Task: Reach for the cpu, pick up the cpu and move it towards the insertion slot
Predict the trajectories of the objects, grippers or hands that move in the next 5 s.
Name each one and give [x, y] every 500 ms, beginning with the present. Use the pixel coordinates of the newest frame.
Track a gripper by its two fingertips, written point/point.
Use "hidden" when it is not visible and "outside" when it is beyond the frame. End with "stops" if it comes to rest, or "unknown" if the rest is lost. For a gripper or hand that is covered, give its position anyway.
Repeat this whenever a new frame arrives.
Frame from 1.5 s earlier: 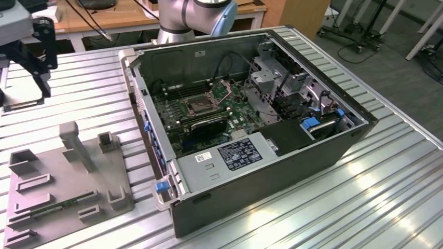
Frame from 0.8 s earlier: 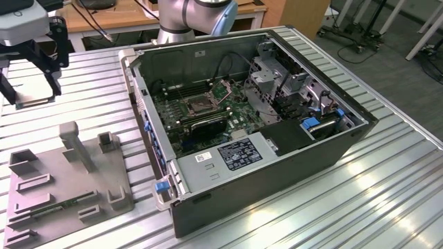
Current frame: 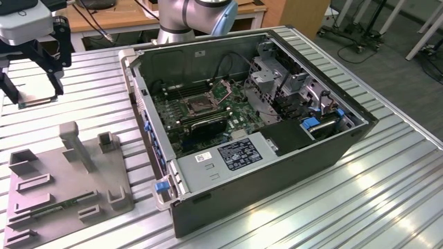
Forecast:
square silver CPU: [36, 95] [39, 94] [42, 94] [45, 93] [48, 93] [51, 92] [54, 91] [58, 90] [61, 90] [65, 89] [67, 88]
black robot gripper: [16, 102]/[60, 93] [19, 101]/[63, 92] [22, 101]/[66, 92] [25, 100]/[68, 91] [28, 100]/[71, 91] [31, 99]/[74, 91] [35, 98]/[77, 90] [38, 97]/[80, 89] [43, 96]/[84, 89] [46, 96]/[87, 88] [48, 96]/[88, 88]

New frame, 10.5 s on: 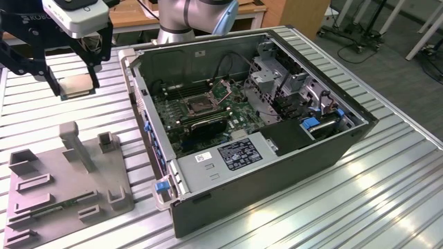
square silver CPU: [76, 86] [79, 85] [81, 85] [83, 84] [89, 84] [95, 83] [101, 81] [107, 80] [112, 79] [117, 79] [123, 78]
black robot gripper: [57, 94]/[97, 86] [60, 94]/[99, 86] [63, 93]/[101, 86] [65, 93]/[103, 85] [71, 92]/[109, 84] [78, 91]/[114, 83] [84, 89]/[120, 82] [91, 88]/[126, 80] [96, 87]/[131, 79] [101, 86]/[135, 79] [107, 85]/[141, 78]

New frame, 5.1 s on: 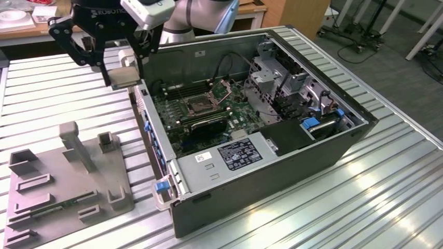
square silver CPU: [124, 77] [131, 76] [138, 74] [144, 73] [150, 72] [156, 71] [161, 70] [167, 69] [171, 68] [176, 67] [182, 66]
black robot gripper: [108, 84]/[142, 77] [115, 83]/[148, 76] [122, 82]/[155, 75] [129, 80]/[161, 74] [135, 79]/[166, 73] [141, 78]/[172, 72] [147, 77]/[177, 70] [153, 76]/[183, 70] [158, 74]/[187, 69] [163, 74]/[192, 68] [170, 73]/[198, 67]

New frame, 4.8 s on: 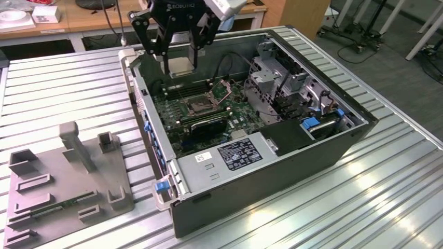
square silver CPU: [180, 66] [186, 66] [191, 65] [193, 64] [194, 64] [196, 64] [198, 64] stops
black robot gripper: [167, 73]/[195, 67] [174, 72]/[201, 66] [177, 71]/[205, 65] [180, 71]/[207, 65] [182, 70]/[209, 65] [183, 70]/[210, 64] [185, 70]/[212, 64] stops

